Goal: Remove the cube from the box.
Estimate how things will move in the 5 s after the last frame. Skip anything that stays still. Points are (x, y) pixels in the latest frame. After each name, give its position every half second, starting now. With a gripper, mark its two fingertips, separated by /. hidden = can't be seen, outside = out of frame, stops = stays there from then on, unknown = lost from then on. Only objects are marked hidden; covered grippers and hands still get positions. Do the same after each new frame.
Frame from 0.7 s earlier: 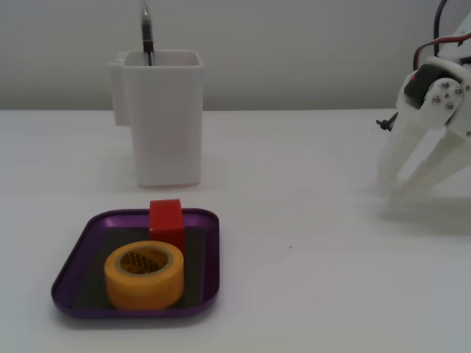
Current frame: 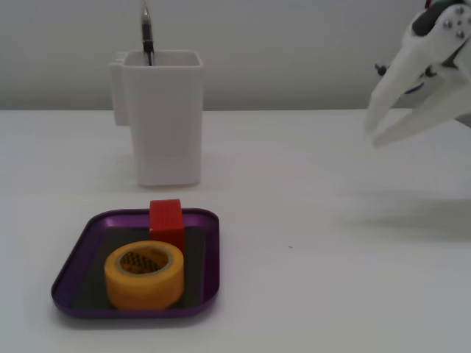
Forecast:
red block: (167, 227) (167, 227) (167, 227) (167, 227) (169, 227) (176, 227) (188, 164) (202, 60) (332, 140) (362, 207) (344, 233)
purple tray: (140, 263) (140, 263) (140, 263) (140, 263) (141, 263) (142, 266) (142, 270) stops
yellow tape roll: (144, 275) (144, 275) (144, 275) (144, 275) (145, 274) (149, 277) (151, 281) stops
white robot gripper: (368, 132)/(375, 145) (273, 152)/(307, 164) (178, 172)/(240, 182) (118, 182)/(196, 192) (127, 214)/(202, 221) (148, 238)/(203, 242) (164, 177)/(208, 183) (177, 74)/(222, 82) (306, 152)/(349, 157) (330, 216)/(380, 218) (316, 224)/(367, 235)

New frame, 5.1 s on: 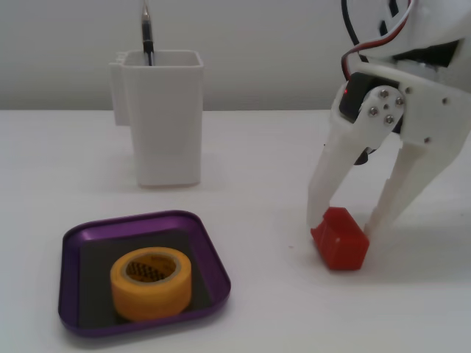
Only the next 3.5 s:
white robot gripper: (313, 226)/(365, 238) (280, 137)/(344, 155) (329, 140)/(378, 173) (343, 175)/(390, 201) (378, 192)/(390, 200) stops

